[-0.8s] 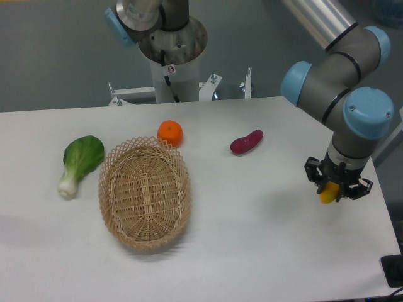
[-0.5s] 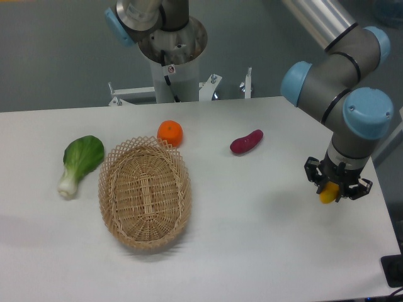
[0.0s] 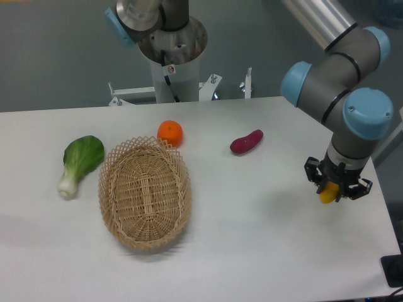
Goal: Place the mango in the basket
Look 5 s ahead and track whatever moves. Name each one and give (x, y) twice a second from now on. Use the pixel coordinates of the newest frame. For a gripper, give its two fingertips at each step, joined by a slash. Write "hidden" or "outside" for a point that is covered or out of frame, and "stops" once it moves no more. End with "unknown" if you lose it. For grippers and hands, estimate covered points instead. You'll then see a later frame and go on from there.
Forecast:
yellow mango: (331, 186) (304, 191) (274, 196) (236, 197) (202, 196) (182, 193) (162, 191) (147, 189) stops
gripper: (336, 197)/(322, 191) (323, 201)/(310, 194) (271, 210)/(259, 203) (231, 213)/(220, 205) (191, 214)/(181, 206) (156, 213)/(147, 204) (139, 199)/(130, 188) (142, 202)/(125, 181) (177, 200)/(153, 178) (231, 199)/(203, 179) (288, 200)/(258, 178)

